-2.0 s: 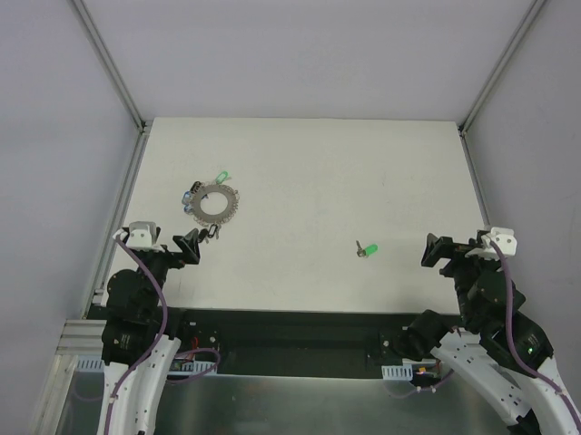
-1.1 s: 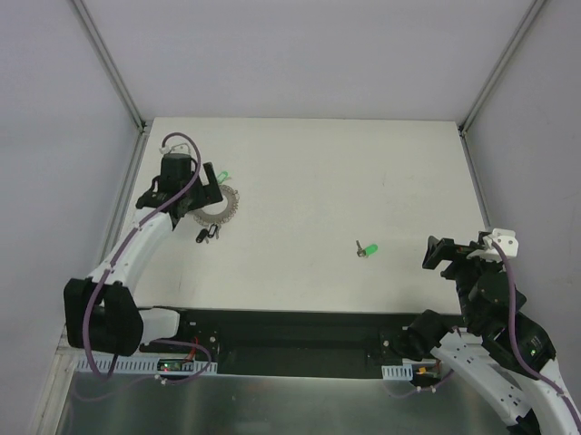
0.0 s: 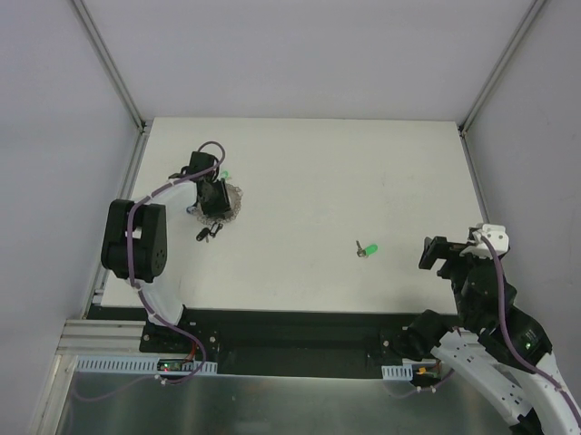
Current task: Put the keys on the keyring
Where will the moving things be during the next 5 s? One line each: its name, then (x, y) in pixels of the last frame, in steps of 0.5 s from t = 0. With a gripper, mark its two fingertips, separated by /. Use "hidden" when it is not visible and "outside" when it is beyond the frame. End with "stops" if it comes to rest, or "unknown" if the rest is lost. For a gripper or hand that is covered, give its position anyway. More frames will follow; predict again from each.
metal keyring disc with tagged keys: (218, 203) (227, 205) (233, 207) (233, 208) (249, 225) (271, 250) stops
robot's left gripper: (227, 214)/(234, 212) (262, 233)/(267, 233) (249, 225)/(261, 228) (243, 209)/(260, 212) (263, 223)/(276, 228) (277, 246)/(293, 254) (206, 200)/(241, 204) (183, 204)/(220, 206) stops
robot's right gripper: (428, 238)/(468, 242) (424, 239)/(464, 241) (410, 241)/(448, 238) (406, 242)/(444, 238) (402, 244)/(439, 238) (383, 250)/(416, 237) (315, 268)/(343, 255) (281, 276)/(292, 274) (280, 271)/(283, 271) stops

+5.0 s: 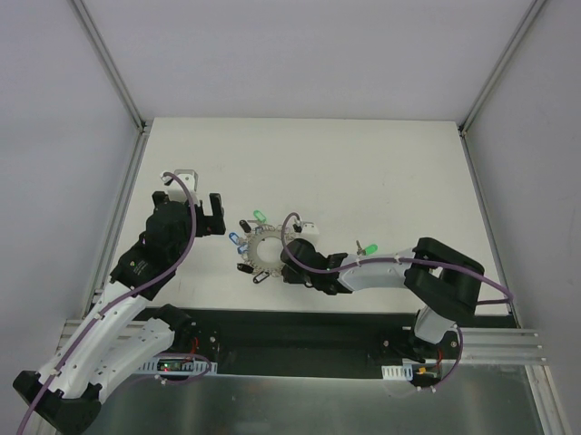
metal keyring disc with tagged keys: (271, 250) (274, 243) (293, 244) (291, 246) (297, 251) (295, 257) (294, 257) (295, 256) (290, 254) (289, 253) (288, 257)
robot's left gripper: (186, 204)/(223, 207) (201, 205)/(236, 214) (230, 210)/(256, 232) (253, 214)/(269, 247) (283, 224)/(285, 240) (291, 238)/(291, 246) (294, 243)/(294, 246) (294, 243)/(294, 245) (289, 244)/(289, 245) stops
robot's right gripper: (283, 271)/(283, 271) (281, 248)/(282, 248) (296, 235)/(296, 235) (296, 234)/(296, 234) (299, 241)/(299, 240) (294, 246)/(294, 246) (293, 244)/(293, 244) (294, 242)/(294, 242) (303, 233)/(305, 226) (297, 239)/(299, 234) (290, 237)/(293, 233)

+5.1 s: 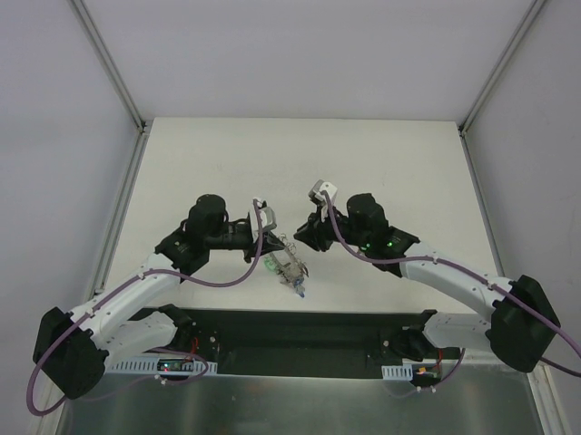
robot's left gripper: (286, 244)/(286, 245) (285, 243)/(285, 244) (285, 241)/(285, 243) (286, 242)/(286, 243) (286, 243)/(286, 244) (285, 241)/(285, 243) (282, 232)/(285, 248) (290, 251)/(290, 253) (290, 258)/(290, 259) (289, 256)/(289, 257) (292, 244)/(292, 245)
robot's right gripper: (294, 235)/(297, 230) (302, 234)/(306, 230) (295, 248)/(297, 241) (291, 244)/(293, 238) (290, 246)/(290, 244) (290, 247)/(290, 247) (299, 254)/(299, 254) (297, 255)/(297, 255) (297, 254)/(297, 254) (296, 258)/(296, 257) (294, 260)/(294, 260)

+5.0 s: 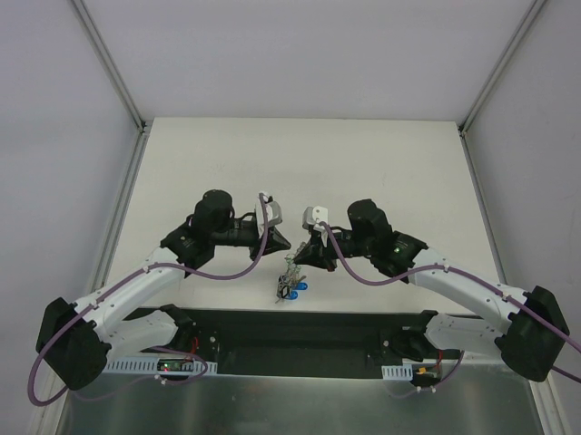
metal keyring disc with tagged keys: (293, 267) (293, 267) (293, 267) (293, 267) (294, 267) (294, 265) (298, 268) (306, 275) (313, 275) stops
robot's left gripper: (292, 244)/(293, 245) (282, 233)/(285, 253) (284, 238)/(287, 262) (285, 229)/(291, 251) (277, 218)/(287, 238) (288, 241)/(290, 254) (289, 244)/(290, 253) (283, 242)/(287, 253) (290, 261)/(298, 273) (296, 261)/(306, 272) (287, 262)/(300, 271)
robot's right gripper: (294, 260)/(294, 260) (294, 259)/(294, 259) (294, 260)/(294, 259) (294, 261)/(294, 261) (294, 261)/(294, 261) (295, 257)/(295, 257) (298, 254)/(298, 254) (299, 247)/(299, 246) (334, 263)/(339, 260) (342, 279)/(348, 277) (344, 267)/(350, 264)

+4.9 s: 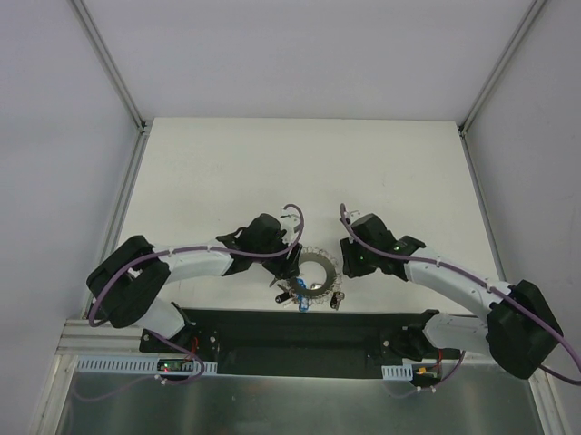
metal keyring disc with tagged keys: (313, 275) (307, 266) (290, 253) stops
robot's left gripper: (288, 263)/(301, 272) (284, 252)/(298, 261) (263, 233)/(279, 241) (237, 224)/(261, 234) (228, 226)/(256, 236) stops
robot's right gripper: (344, 271)/(351, 268) (332, 280)/(341, 276) (297, 284)/(306, 279) (320, 244)/(327, 237) (320, 243)/(323, 236) (316, 247)/(318, 238) (314, 246)/(317, 237) (312, 249)/(315, 240) (311, 248)/(314, 241) (318, 242)/(323, 236) (307, 247)/(312, 244)

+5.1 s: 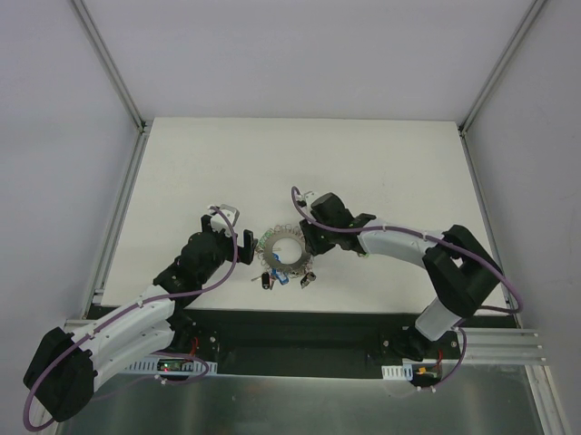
metal keyring disc with tagged keys: (287, 250) (287, 250) (287, 250) (287, 250) (294, 247) (305, 246) (310, 259) (310, 257) (310, 259) stops
robot's left gripper: (231, 227)/(257, 238) (231, 227)/(257, 238) (231, 227)/(258, 238) (231, 227)/(258, 238) (239, 226)/(264, 242) (274, 221)/(289, 250) (307, 233)/(307, 254) (314, 238)/(315, 251) (316, 238)/(317, 246) (320, 242)/(320, 248) (321, 243)/(321, 245)
robot's right gripper: (307, 248)/(311, 246) (310, 247)/(312, 246) (312, 252)/(315, 251) (311, 251)/(313, 250) (316, 246)/(316, 246) (318, 232)/(318, 232) (322, 245)/(322, 244) stops

